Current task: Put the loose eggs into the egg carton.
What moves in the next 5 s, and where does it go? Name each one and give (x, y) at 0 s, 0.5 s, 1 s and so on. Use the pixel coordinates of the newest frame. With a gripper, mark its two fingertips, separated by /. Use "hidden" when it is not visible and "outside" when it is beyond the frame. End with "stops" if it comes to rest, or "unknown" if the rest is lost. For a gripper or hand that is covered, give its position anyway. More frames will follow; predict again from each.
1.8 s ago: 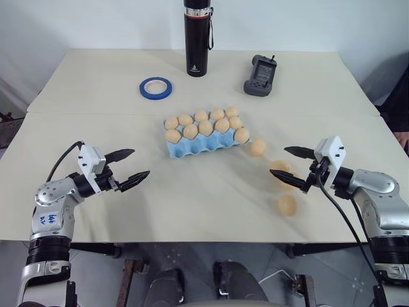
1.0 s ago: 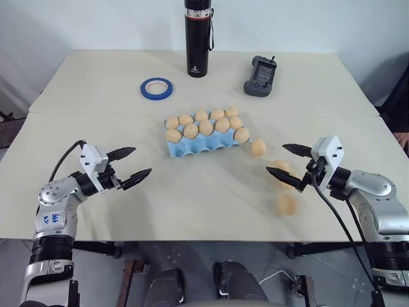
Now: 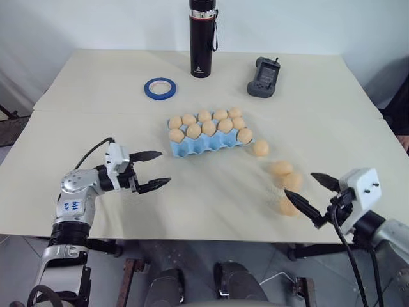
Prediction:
brown egg: (288, 205) (288, 205) (291, 204) (292, 191) (275, 167) (248, 147) (227, 135) stops
left gripper: (162, 153)/(171, 178) (174, 157)/(179, 184) (177, 160)/(181, 187) (172, 157)/(178, 184) (167, 154)/(176, 180) (162, 154)/(173, 180) (158, 153)/(171, 178) (159, 152)/(171, 177) (160, 151)/(171, 176) (164, 152)/(174, 178) (165, 157)/(175, 182)
right gripper: (284, 189)/(311, 173) (279, 201)/(306, 193) (277, 201)/(299, 197) (275, 186)/(292, 180) (259, 163)/(275, 155) (234, 143)/(249, 135) (210, 130)/(230, 118) (247, 156)/(269, 142) (284, 182)/(307, 167) (289, 187)/(315, 176) (279, 178)/(305, 170)

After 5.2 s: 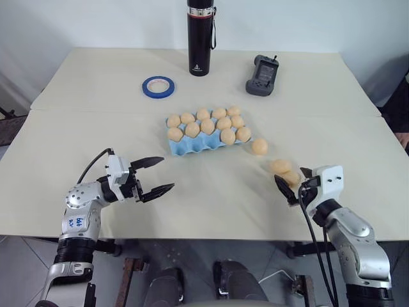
brown egg: (291, 179) (286, 157) (265, 138) (231, 138) (210, 138) stops
brown egg: (281, 166) (278, 164) (277, 163) (278, 163) (279, 163) (278, 163) (278, 163) (278, 163) (277, 165) (260, 146) (220, 127)
left gripper: (164, 159)/(174, 184) (163, 157)/(174, 183) (161, 157)/(172, 181) (156, 156)/(169, 180) (153, 155)/(167, 179) (156, 153)/(169, 178) (158, 151)/(170, 177) (160, 152)/(171, 177) (162, 153)/(174, 179) (160, 153)/(172, 178) (157, 153)/(171, 177)
right gripper: (274, 175)/(300, 168) (271, 156)/(293, 149) (251, 139)/(271, 130) (214, 135)/(236, 123) (200, 137)/(222, 122) (247, 161)/(270, 146) (293, 185)/(318, 170) (278, 167)/(303, 159) (263, 163)/(286, 157) (248, 146)/(268, 140) (208, 128)/(228, 120)

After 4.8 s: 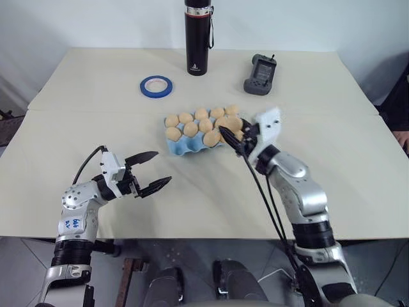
brown egg: (231, 125) (203, 129) (191, 138) (191, 143) (193, 144) (194, 143) (194, 143) (194, 143) (194, 143) (193, 143) hidden
brown egg: hidden (256, 145) (255, 145) (255, 145) (257, 145) (258, 145) (258, 145) (258, 145) (256, 136) (203, 129) (175, 127)
left gripper: (158, 152)/(172, 177) (154, 153)/(169, 177) (152, 152)/(167, 176) (149, 151)/(165, 174) (145, 157)/(162, 179) (141, 158)/(158, 181) (142, 152)/(159, 176) (144, 148)/(163, 171) (143, 147)/(161, 170) (138, 148)/(157, 170) (135, 150)/(155, 172)
right gripper: (219, 126)/(240, 118) (192, 131)/(211, 124) (178, 136)/(198, 124) (205, 142)/(226, 126) (253, 158)/(276, 144) (272, 165)/(296, 154) (259, 153)/(283, 144) (245, 143)/(266, 136) (243, 135)/(261, 129) (190, 129)/(209, 121) (163, 129)/(181, 121)

